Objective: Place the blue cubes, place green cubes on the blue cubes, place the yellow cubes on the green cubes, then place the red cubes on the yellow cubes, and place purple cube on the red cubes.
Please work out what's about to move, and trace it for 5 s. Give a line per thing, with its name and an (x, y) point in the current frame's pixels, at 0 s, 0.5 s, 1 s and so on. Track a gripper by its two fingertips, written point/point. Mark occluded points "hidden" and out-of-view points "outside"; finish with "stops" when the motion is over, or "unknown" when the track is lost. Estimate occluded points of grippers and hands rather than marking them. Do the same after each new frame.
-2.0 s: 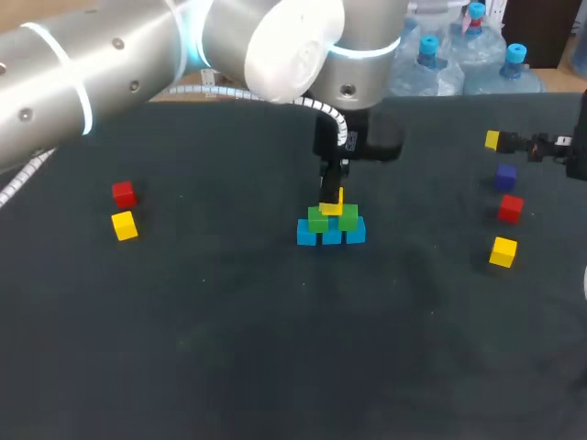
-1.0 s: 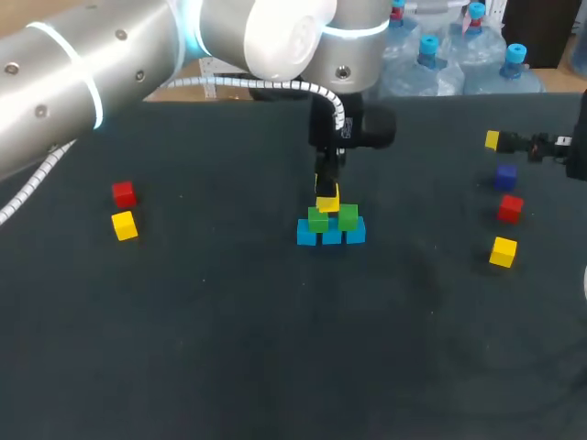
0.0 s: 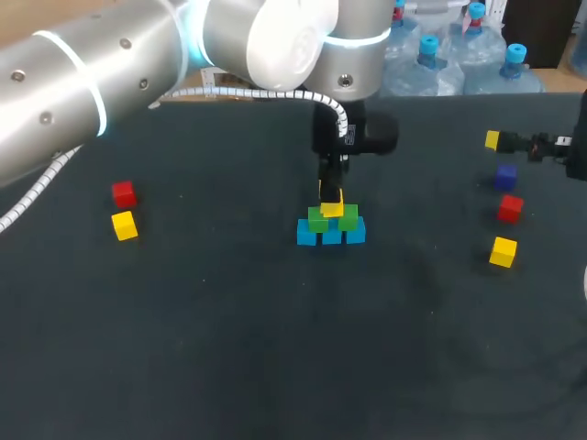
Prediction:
robot's left gripper: (327, 196)/(328, 208) (327, 196)/(328, 208) (327, 196)/(328, 208) (327, 193)/(328, 211) (322, 179)/(326, 214) (308, 154)/(313, 190) (255, 141)/(264, 179) (203, 153)/(220, 193) (148, 173)/(175, 207) (126, 195)/(148, 227) (122, 202)/(143, 233)

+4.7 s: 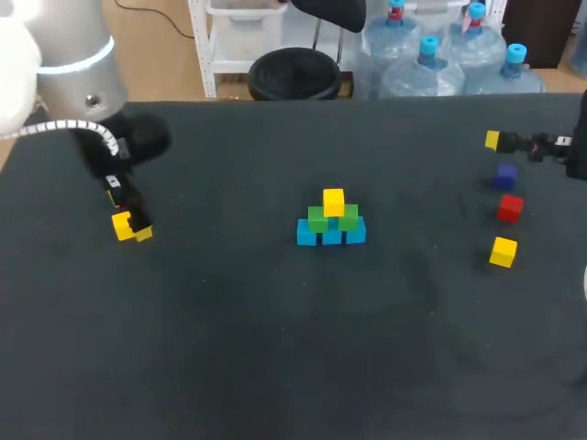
yellow cube: (125, 225) (125, 225) (125, 225) (125, 225) (125, 226) (126, 226) (137, 217) (150, 206) (162, 195) (165, 183) (168, 170)
robot's left gripper: (122, 203)/(142, 235) (122, 203)/(142, 234) (145, 204)/(152, 243) (126, 199)/(136, 236) (113, 203)/(127, 238) (119, 212)/(128, 237) (124, 217)/(129, 228) (145, 202)/(147, 215) (156, 179)/(159, 192) (183, 164)/(187, 178) (160, 157)/(165, 170)

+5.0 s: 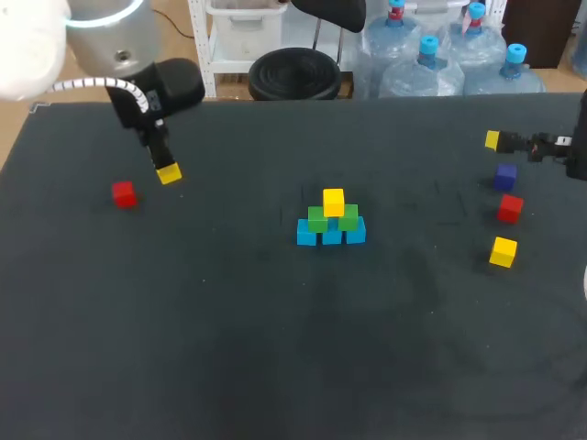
yellow cube: (168, 170) (190, 162) (212, 154) (235, 146) (266, 153) (286, 164) (293, 172) (296, 184) (301, 195) (305, 196) (306, 198)
robot's left gripper: (160, 157)/(165, 170) (159, 157)/(165, 170) (176, 149)/(180, 163) (231, 133)/(232, 147) (263, 143)/(264, 157) (281, 149)/(283, 163) (289, 160)/(291, 173) (296, 176)/(298, 189) (300, 182)/(301, 195) (304, 183)/(305, 196) (304, 185)/(306, 198)

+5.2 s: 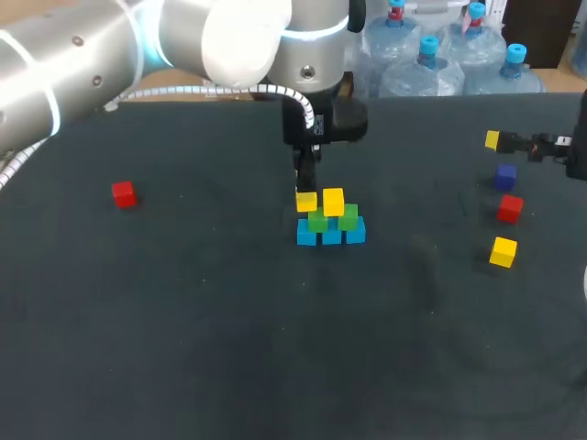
yellow cube: (306, 198) (305, 193) (296, 186) (288, 178) (280, 173) (278, 172) (283, 181) (293, 201) (300, 202) (307, 203) (310, 201)
robot's left gripper: (305, 186)/(306, 198) (303, 181)/(305, 193) (296, 168)/(298, 180) (286, 164)/(288, 177) (275, 156)/(277, 171) (274, 157)/(276, 172) (280, 166)/(281, 181) (289, 185)/(291, 200) (293, 191)/(294, 206) (306, 190)/(306, 205) (311, 188)/(311, 201)

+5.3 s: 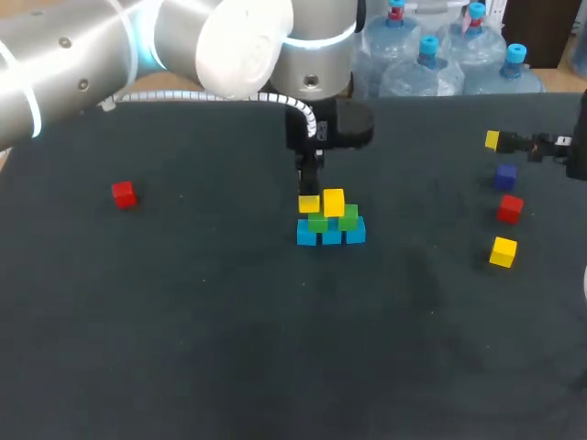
robot's left gripper: (308, 186)/(309, 199) (308, 189)/(309, 202) (309, 190)/(310, 203) (310, 190)/(310, 203) (312, 191)/(312, 204) (312, 190)/(312, 207) (312, 180)/(313, 219) (311, 180)/(313, 219) (301, 146)/(304, 188) (226, 146)/(241, 193) (179, 162)/(198, 215)

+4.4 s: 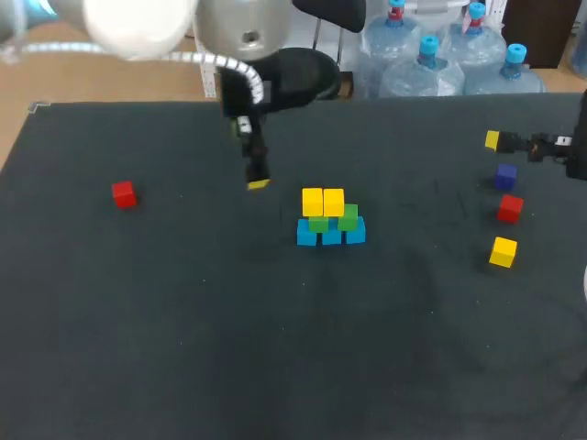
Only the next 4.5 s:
robot's left gripper: (243, 136)/(256, 182) (187, 172)/(206, 223) (140, 152)/(167, 203) (148, 156)/(170, 207) stops
robot's right gripper: (490, 141)/(531, 144) (490, 141)/(531, 144) (490, 141)/(531, 144) (491, 140)/(532, 143) (487, 147)/(529, 139) (506, 185)/(540, 153) (509, 219)/(527, 174) (505, 238)/(515, 198) (509, 257)/(518, 220) (503, 274)/(512, 238)

